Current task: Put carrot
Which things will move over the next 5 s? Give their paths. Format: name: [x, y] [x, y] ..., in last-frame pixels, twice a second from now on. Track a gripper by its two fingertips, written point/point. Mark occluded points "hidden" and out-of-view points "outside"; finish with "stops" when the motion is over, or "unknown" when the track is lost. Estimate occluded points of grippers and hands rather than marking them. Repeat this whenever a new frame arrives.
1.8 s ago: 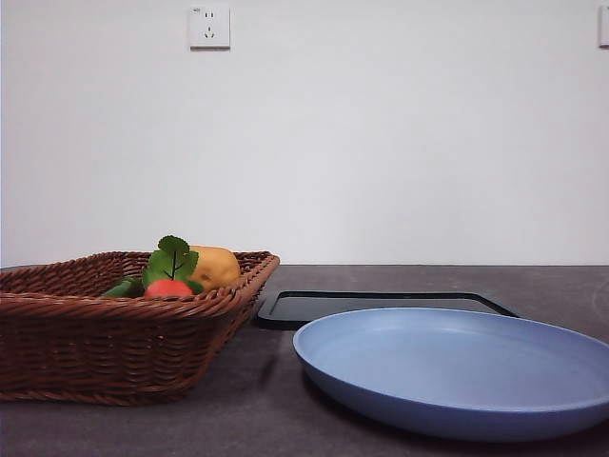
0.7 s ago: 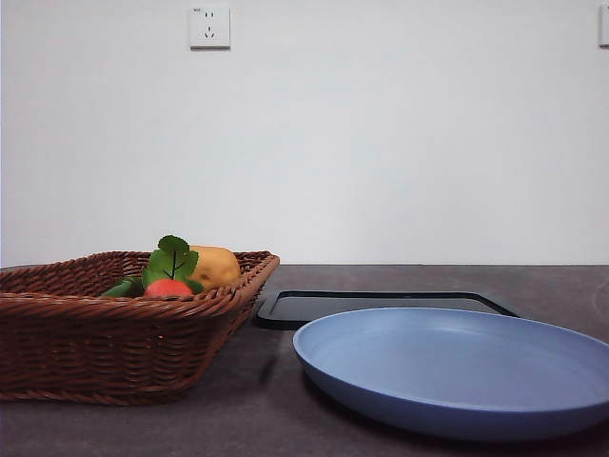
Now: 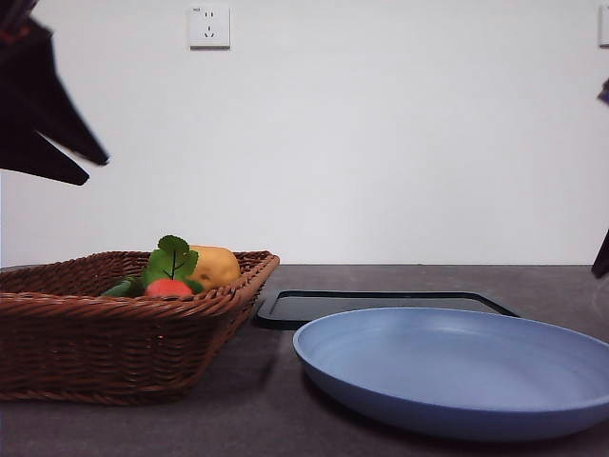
orange carrot with green leaves: [167, 284] [167, 284] [167, 284] [167, 284] [179, 286] [251, 149] [378, 128] [461, 239] [465, 270] [421, 274] [402, 283]
blue plate: [460, 372] [460, 371] [464, 326] [465, 294] [464, 288] [464, 287] [463, 287] [471, 296] [451, 286] [409, 288] [393, 296]
left gripper: [86, 180]/[107, 161] [101, 177]/[132, 146] [98, 196]/[152, 162] [127, 290]/[189, 269] [140, 314]/[176, 308] [221, 169]/[259, 156] [358, 143]/[402, 130] [387, 204]/[445, 185] outside outside outside
right gripper: [595, 275]/[607, 282] [565, 351]/[598, 380] [586, 328]/[599, 345] [587, 301]/[597, 316] [585, 295]/[596, 311] [584, 294]/[595, 309] [583, 294]/[595, 309] [595, 301]/[603, 316] [569, 279]/[577, 289] [504, 278]/[514, 285] [474, 274]/[496, 284]

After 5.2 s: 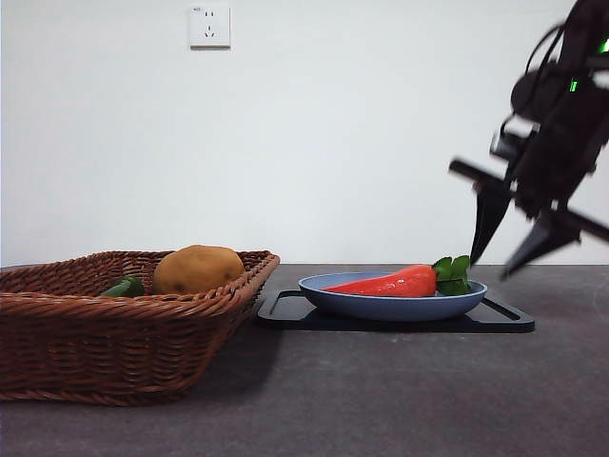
left gripper: outside [136, 47]/[141, 43] [50, 45]/[55, 41] outside outside outside outside outside outside outside outside
right gripper: [472, 266]/[502, 277] [541, 114]/[547, 116] [564, 54]/[569, 58] outside outside outside outside outside outside outside outside

